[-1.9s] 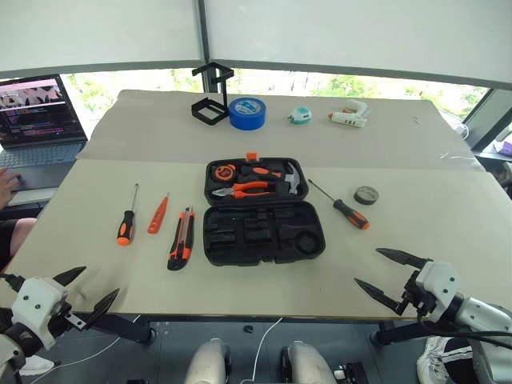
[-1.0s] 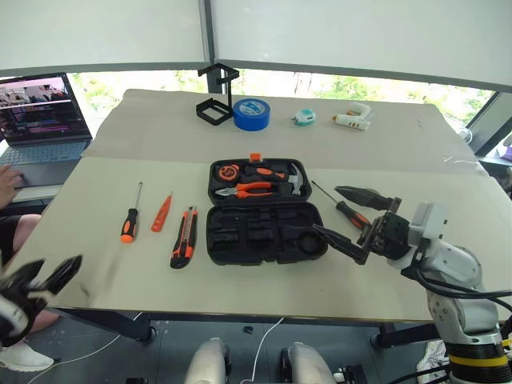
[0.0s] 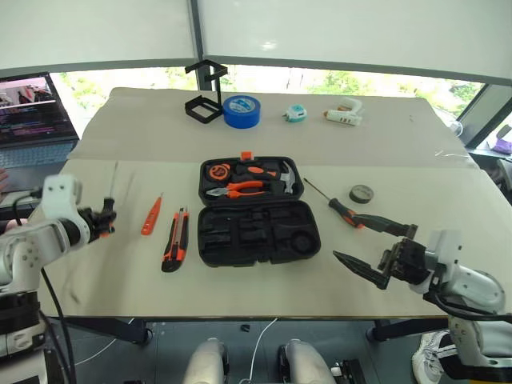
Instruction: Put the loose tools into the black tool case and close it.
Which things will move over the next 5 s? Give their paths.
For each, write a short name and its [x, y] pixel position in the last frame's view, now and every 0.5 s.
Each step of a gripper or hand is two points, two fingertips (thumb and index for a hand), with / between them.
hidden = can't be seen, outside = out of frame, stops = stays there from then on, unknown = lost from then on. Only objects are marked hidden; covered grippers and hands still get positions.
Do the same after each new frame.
black and orange screwdriver: [109, 203] [171, 207] [232, 210] [247, 211] [247, 211] [248, 212] [249, 214] stops
black and orange screwdriver: [337, 206] [337, 205] [338, 204] [342, 205] [343, 205] [343, 206] [341, 206] [339, 206] [339, 206] [339, 206] [350, 180]
left gripper: [106, 199]/[114, 200] [165, 203]/[170, 207] [224, 207]/[226, 214] [238, 208]/[240, 215] [242, 205]/[245, 212] [240, 206]/[251, 213] [248, 212]/[254, 217] [227, 219]/[235, 235] [207, 220]/[221, 247] [190, 222]/[210, 257] [186, 207]/[208, 239]
right gripper: [351, 217]/[333, 252] [367, 206]/[346, 240] [382, 194]/[358, 227] [382, 192]/[356, 225] [375, 193]/[350, 224] [372, 198]/[347, 227] [369, 200]/[344, 228] [375, 205]/[351, 230] [366, 205]/[345, 226] [356, 209]/[340, 222] [367, 187]/[356, 197]
person's right hand: [2, 169]/[8, 174] [4, 174]/[12, 179] [5, 178]/[16, 184] [14, 173]/[26, 180] [10, 173]/[23, 176] [8, 167]/[19, 170] [3, 163]/[12, 164] [2, 164]/[10, 168] [5, 170]/[14, 175] [6, 174]/[16, 182] [2, 182]/[10, 186]

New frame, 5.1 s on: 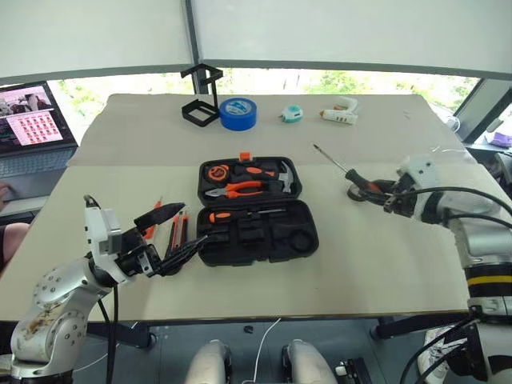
black and orange screwdriver: [352, 175] [287, 216] [272, 217] [272, 215] [271, 217] [269, 218] [262, 219] [266, 219] [270, 219] stops
orange voltage tester pen: [152, 218] [153, 218] [150, 219] [149, 219] [151, 219] [150, 219] [142, 221] [147, 220] [151, 217] [154, 213] [157, 207]
left gripper: [185, 204]/[208, 236] [171, 236]/[188, 273] [169, 242]/[186, 279] [169, 239]/[188, 275] [170, 233]/[189, 269] [174, 228]/[193, 264] [177, 227]/[196, 259] [116, 231]/[146, 252] [60, 267]/[98, 276] [108, 224]/[133, 226] [151, 217]/[160, 217]
right gripper: [370, 182]/[359, 192] [307, 206]/[303, 223] [291, 208]/[291, 223] [283, 207]/[284, 219] [272, 209]/[271, 217] [264, 210]/[262, 215] [257, 210]/[254, 216] [310, 196]/[304, 219] [343, 204]/[331, 238] [329, 196]/[315, 233] [323, 194]/[307, 230]

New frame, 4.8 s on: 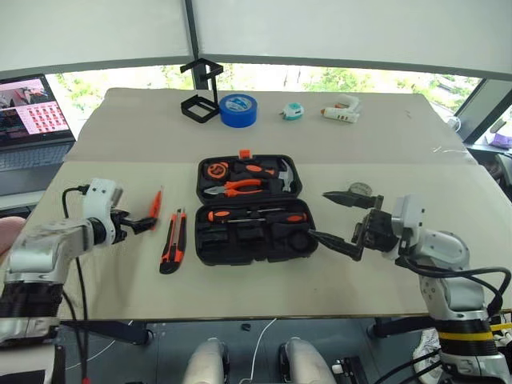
orange voltage tester pen: [154, 209] [162, 204] [170, 200] [203, 202] [216, 214] [229, 226] [234, 228] [236, 227] [236, 228] [235, 230] [234, 232]
left gripper: [147, 222]/[157, 219] [157, 211]/[165, 213] [167, 201]/[173, 206] [195, 198]/[199, 209] [209, 210]/[212, 220] [222, 222]/[224, 231] [228, 209]/[229, 230] [230, 213]/[232, 226] [230, 223]/[233, 227] stops
right gripper: [322, 194]/[307, 230] [324, 194]/[308, 230] [325, 194]/[308, 229] [331, 192]/[313, 228] [330, 198]/[314, 233] [329, 204]/[314, 239] [327, 208]/[312, 241] [323, 208]/[308, 241] stops

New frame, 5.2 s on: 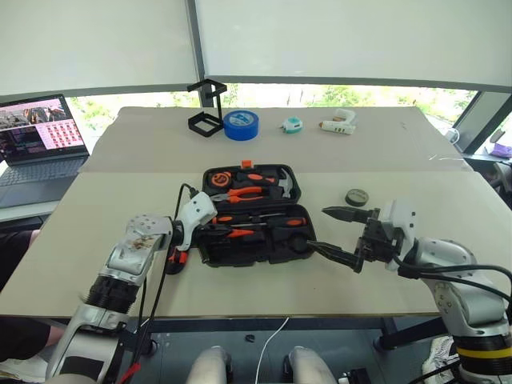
orange and black utility knife: [178, 243] [175, 242] [178, 241] [177, 241] [177, 242] [174, 242] [173, 244] [175, 241] [169, 240] [162, 225] [244, 238]
left gripper: [230, 228]/[233, 231] [221, 225]/[222, 229] [205, 224]/[207, 227] [210, 225]/[212, 228] [215, 227]/[217, 230] [196, 214]/[208, 224] [71, 267]/[103, 282] [129, 234]/[159, 241] [149, 238]/[169, 242] [158, 225]/[170, 238] [233, 237]/[237, 250]
right gripper: [322, 210]/[306, 242] [320, 210]/[305, 240] [319, 210]/[304, 241] [319, 210]/[304, 241] [319, 210]/[304, 240] [329, 210]/[315, 242] [345, 206]/[334, 249] [297, 170]/[288, 221] [300, 187]/[294, 234] [323, 199]/[318, 243] [347, 218]/[343, 258]

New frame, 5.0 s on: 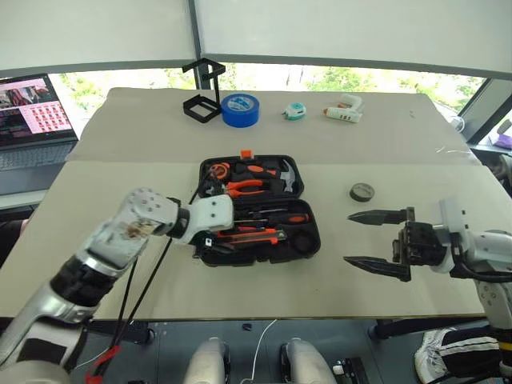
orange and black utility knife: [244, 238] [243, 245] [246, 247] [246, 247] [246, 247] [247, 249] [246, 249] [245, 248] [243, 250] stops
black electrical tape roll: [362, 192] [365, 193] [363, 192] [363, 193] [363, 193] [363, 195] [363, 194] [360, 192] [359, 191] [357, 189] [334, 186]
left gripper: [233, 237]/[237, 250] [231, 242]/[235, 256] [234, 238]/[241, 259] [240, 213]/[242, 226] [253, 236]/[255, 240] [248, 240]/[250, 244] [242, 241]/[244, 245] [181, 207]/[196, 230] [189, 207]/[204, 238] [197, 202]/[212, 237] [197, 205]/[214, 239]
right gripper: [347, 218]/[343, 258] [346, 219]/[341, 261] [344, 220]/[338, 261] [338, 218]/[331, 258] [336, 218]/[328, 258] [336, 218]/[326, 258] [357, 210]/[341, 244] [425, 232]/[394, 248] [377, 177]/[355, 199] [355, 187]/[342, 206] [331, 185]/[328, 194]

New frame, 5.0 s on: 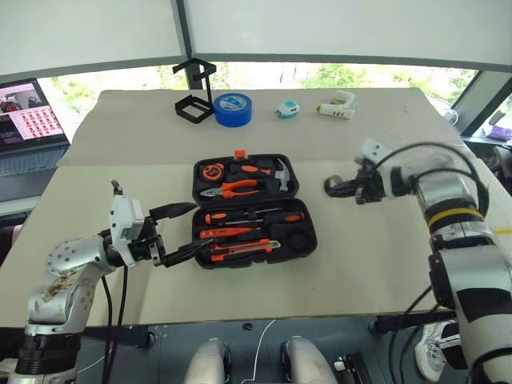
black and orange screwdriver: [241, 214] [249, 213] [250, 213] [249, 213] [248, 214] [250, 214] [257, 216] [260, 219] [264, 225] [270, 227] [267, 228]
black and orange screwdriver: [268, 218] [275, 218] [277, 219] [275, 219] [275, 219] [276, 220] [284, 223] [288, 225] [291, 235] [297, 238] [294, 238]
orange voltage tester pen: [228, 232] [236, 230] [238, 230] [236, 231] [235, 231] [237, 231] [246, 233] [248, 236] [248, 242] [255, 245] [252, 246]
orange and black utility knife: [240, 250] [247, 248] [249, 248] [247, 249] [247, 249] [248, 249] [257, 251] [261, 254] [260, 262] [267, 266] [264, 266]
black electrical tape roll: [334, 186] [302, 232] [307, 234] [306, 240] [306, 242] [308, 242] [317, 245] [320, 247] [321, 262] [329, 265] [327, 264]
black tool case: [251, 213] [260, 211] [262, 212] [260, 212] [259, 212] [261, 212] [269, 214] [272, 217] [275, 223] [282, 226] [279, 226]
left gripper: [197, 205]/[214, 239] [208, 214]/[222, 251] [209, 211]/[223, 248] [207, 209]/[223, 246] [171, 200]/[184, 212] [199, 208]/[202, 211] [219, 207]/[221, 211] [222, 211]/[223, 215] [223, 212]/[225, 216] [226, 210]/[228, 214] [213, 190]/[214, 194]
right gripper: [331, 185]/[328, 194] [302, 234]/[297, 246] [310, 237]/[303, 249] [309, 243]/[307, 267] [317, 203]/[314, 219] [302, 196]/[300, 199] [304, 207]/[303, 210] [319, 204]/[318, 208] [323, 215]/[322, 220] [329, 212]/[329, 216] [329, 194]/[329, 198]

